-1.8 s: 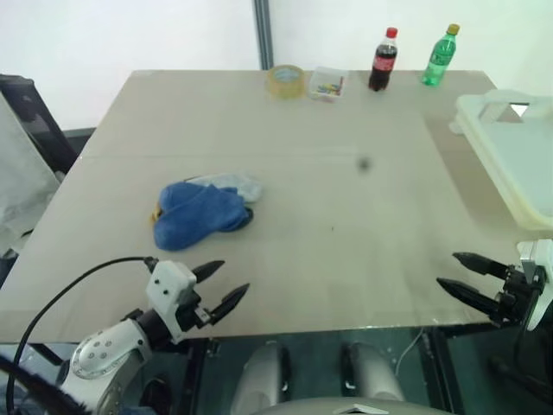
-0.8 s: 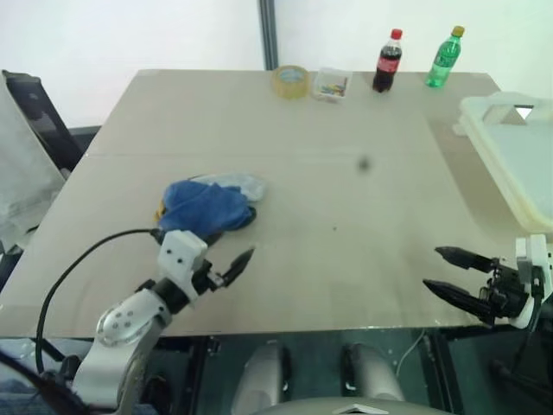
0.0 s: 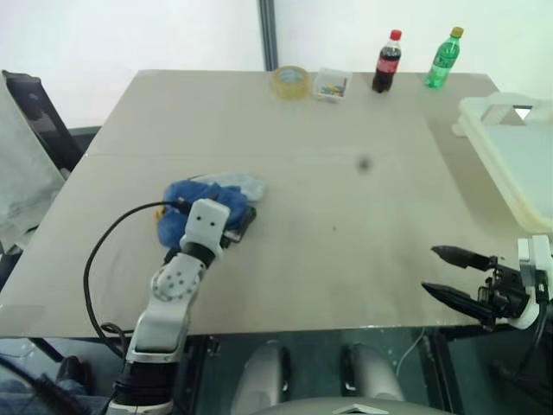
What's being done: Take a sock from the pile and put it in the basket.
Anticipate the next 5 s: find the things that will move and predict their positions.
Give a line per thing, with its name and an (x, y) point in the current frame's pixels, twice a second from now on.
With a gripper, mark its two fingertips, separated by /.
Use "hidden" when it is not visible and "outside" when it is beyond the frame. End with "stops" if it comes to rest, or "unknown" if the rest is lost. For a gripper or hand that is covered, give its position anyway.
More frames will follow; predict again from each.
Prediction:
blue sock: (201, 215) (201, 215) (199, 215) (217, 213) (274, 221) (315, 228) (323, 228) (324, 229) (327, 230) (346, 236) (351, 238)
left gripper: (221, 202)/(255, 210) (223, 205)/(247, 210) (224, 202)/(231, 203) (248, 203)/(252, 204) (308, 215)/(313, 218) (349, 220)/(364, 231) (338, 217)/(358, 233) (310, 213)/(328, 230) (296, 212)/(312, 229) (311, 218)/(326, 236) (301, 204)/(320, 219)
right gripper: (431, 248)/(421, 284) (432, 250)/(422, 285) (433, 253)/(422, 288) (432, 254)/(421, 289) (432, 253)/(421, 287) (434, 246)/(420, 279) (415, 241)/(403, 265) (380, 237)/(375, 248) (362, 236)/(361, 239) (383, 245)/(381, 248) (406, 248)/(396, 257)

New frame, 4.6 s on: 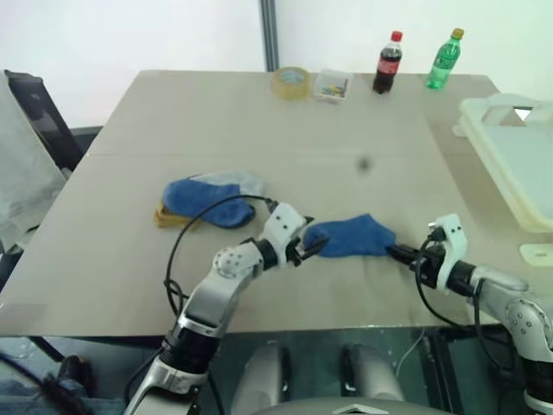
blue sock: (208, 201) (208, 201) (208, 201) (208, 201) (208, 200) (224, 194) (270, 192) (316, 195) (314, 194) (318, 194) (325, 195)
left gripper: (314, 219)/(329, 238) (298, 200)/(317, 214) (256, 203)/(283, 213) (222, 205)/(253, 213) (228, 208)/(242, 213) (256, 192)/(261, 194) (304, 187)/(310, 189) (343, 193)/(355, 198) (302, 158)/(325, 163) (265, 171)/(287, 176) (266, 182)/(287, 186)
right gripper: (388, 246)/(385, 250) (410, 248)/(398, 259) (410, 233)/(395, 256) (410, 220)/(392, 254) (410, 219)/(392, 252) (406, 220)/(388, 252) (404, 220)/(386, 252) (404, 220)/(388, 252) (397, 208)/(375, 233) (364, 195)/(342, 208) (360, 193)/(346, 201)

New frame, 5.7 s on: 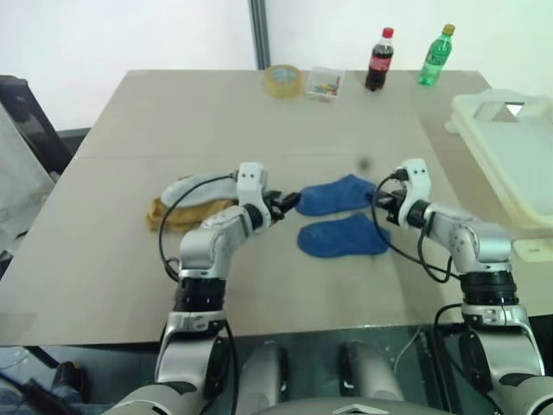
blue sock: (337, 196) (337, 197) (338, 197) (338, 196) (351, 219) (351, 237) stops
left gripper: (282, 193)/(301, 195) (286, 198)/(306, 204) (302, 199)/(304, 201) (302, 202)/(304, 205) (304, 224)/(306, 227) (308, 238)/(310, 241) (308, 233)/(310, 236) (307, 238)/(308, 241) (308, 239)/(310, 242) (295, 231)/(319, 243) (329, 233)/(337, 235)
right gripper: (367, 194)/(365, 197) (366, 195)/(364, 198) (365, 197)/(363, 200) (365, 192)/(364, 195) (391, 214)/(388, 217) (389, 233)/(386, 236) (391, 228)/(388, 232) (391, 233)/(387, 237) (389, 200)/(370, 214) (376, 227)/(354, 240) (374, 229)/(353, 244)

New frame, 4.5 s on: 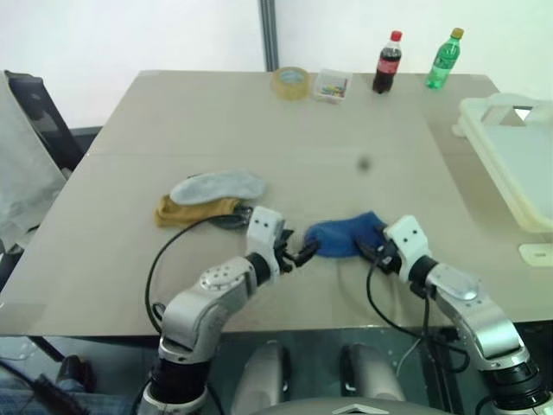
blue sock: (351, 238) (353, 239) (361, 238) (367, 237) (372, 235) (374, 236) (374, 236) (382, 228) (405, 207) (449, 166) (550, 154)
blue sock: (352, 234) (353, 235) (359, 233) (365, 232) (371, 231) (373, 232) (374, 233) (382, 224) (405, 204) (449, 163) (550, 151)
left gripper: (295, 231)/(319, 243) (329, 233)/(337, 235) (344, 219)/(347, 215) (351, 210)/(355, 206) (360, 205)/(365, 201) (370, 208)/(374, 204) (373, 209)/(376, 205) (371, 207)/(378, 209) (367, 201)/(380, 219) (370, 196)/(389, 227) (385, 176)/(409, 206)
right gripper: (376, 227)/(354, 240) (374, 229)/(353, 244) (372, 227)/(353, 245) (392, 222)/(373, 240) (415, 218)/(396, 236) (380, 213)/(354, 239) (382, 223)/(373, 230) (387, 220)/(383, 224) (413, 203)/(410, 207) (462, 166)/(460, 169) outside

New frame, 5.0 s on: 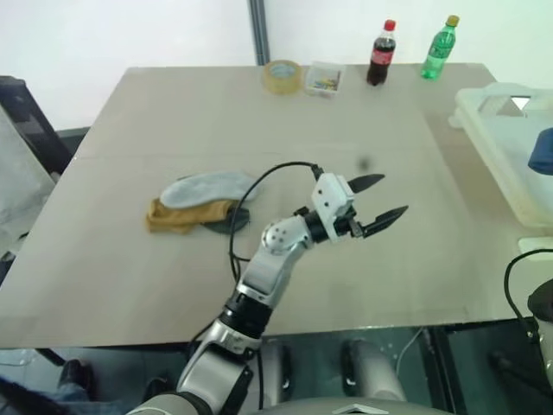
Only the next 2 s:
blue sock: (550, 154) (545, 174) (542, 173) stops
blue sock: (550, 151) (545, 171) (542, 171) stops
left gripper: (385, 176)/(409, 206) (391, 175)/(414, 206) (370, 186)/(392, 216) (306, 227)/(326, 252) (254, 260)/(277, 281)
right gripper: outside outside outside (439, 225)/(412, 244) (438, 252)/(419, 278)

